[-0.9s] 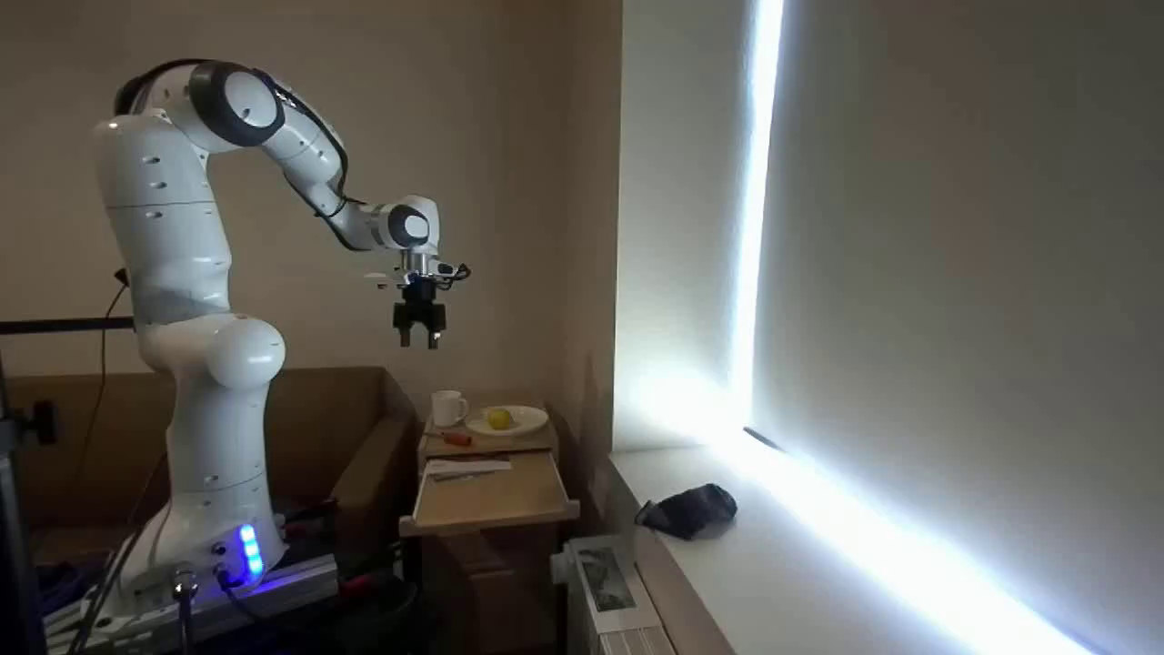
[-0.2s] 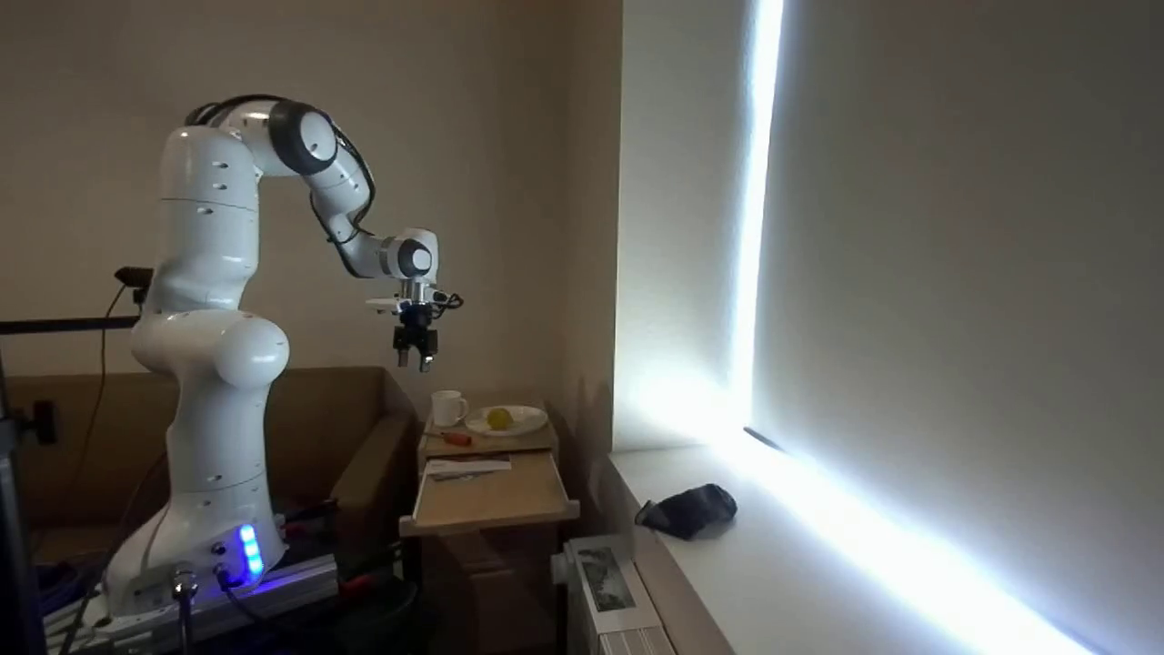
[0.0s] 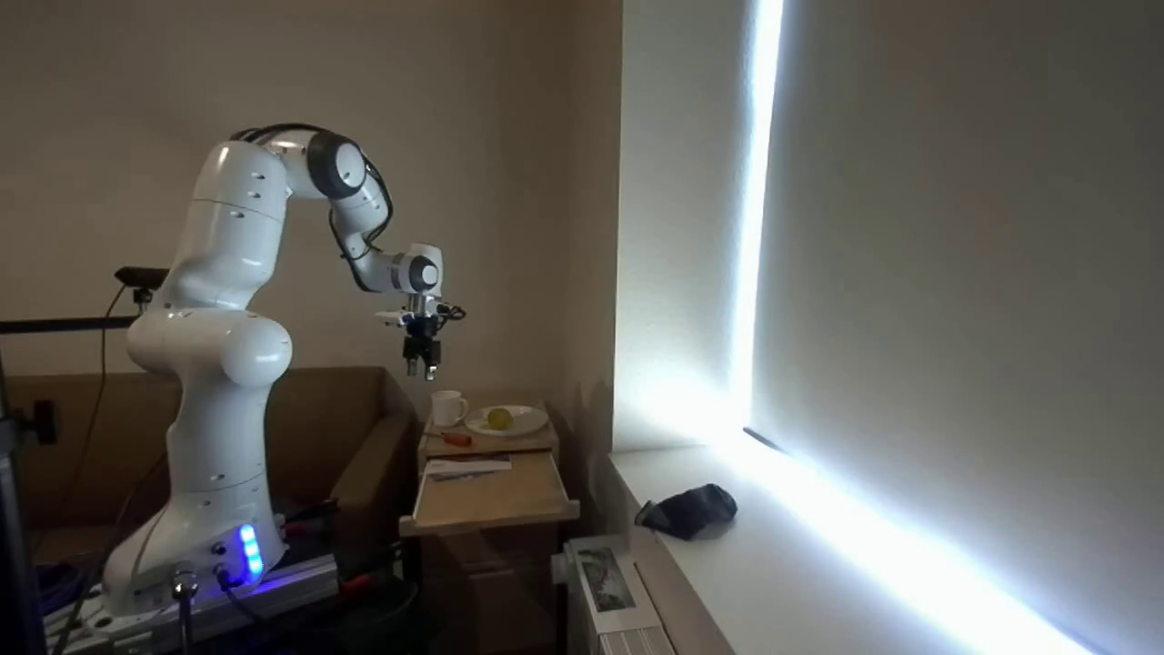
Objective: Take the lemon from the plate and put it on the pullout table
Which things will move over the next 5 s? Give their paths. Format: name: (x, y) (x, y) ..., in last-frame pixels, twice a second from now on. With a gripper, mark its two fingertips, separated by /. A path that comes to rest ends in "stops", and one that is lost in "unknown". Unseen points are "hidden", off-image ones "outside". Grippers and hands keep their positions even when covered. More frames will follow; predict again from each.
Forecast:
gripper: (431, 381)/(414, 376) (446, 388)/(434, 383) (464, 405)/(463, 399) (472, 404)/(478, 395) (480, 410)/(492, 399) (490, 419)/(506, 409) (494, 418)/(511, 405) (493, 421)/(510, 408) (489, 421)/(506, 409) (491, 420)/(502, 411) (499, 417)/(510, 408)

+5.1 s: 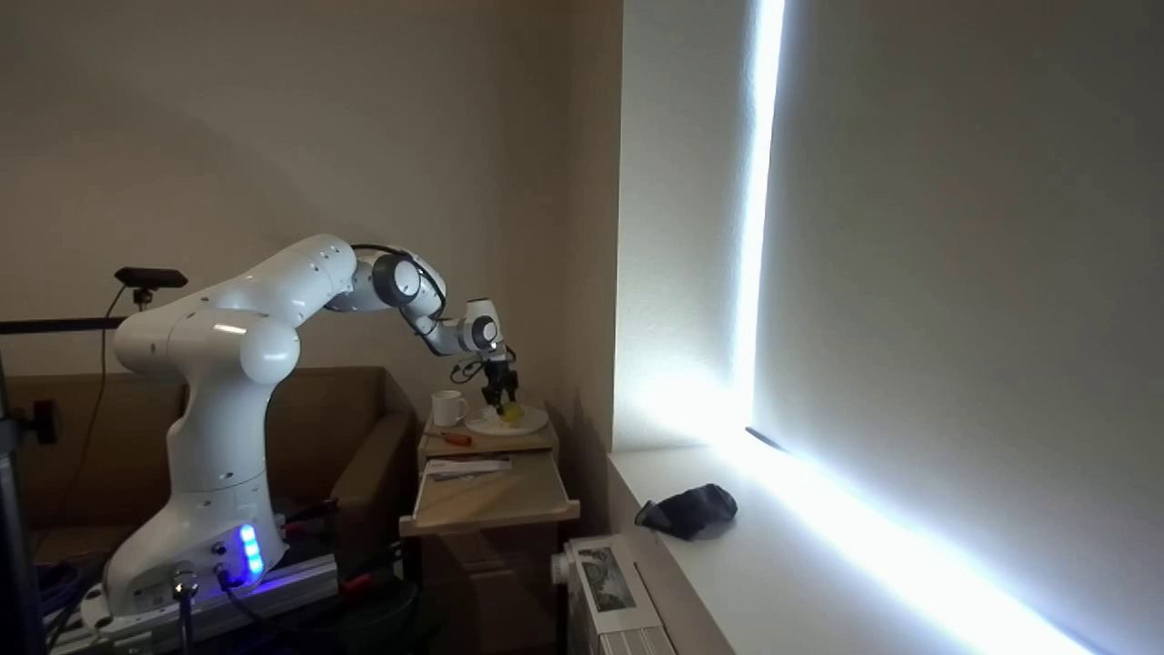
yellow lemon: (511, 413) (518, 394) (512, 401) (505, 409) (490, 420) (468, 433) (449, 447) (449, 471) (455, 482) stops
gripper: (502, 414)/(513, 405) (511, 394)/(521, 386) (496, 395)/(505, 388) (492, 407)/(501, 401) (494, 411)/(504, 405) (481, 421)/(491, 416) (437, 444)/(448, 440) (427, 474)/(444, 469) (443, 479)/(463, 473) (442, 470)/(471, 462) (444, 424)/(472, 416)

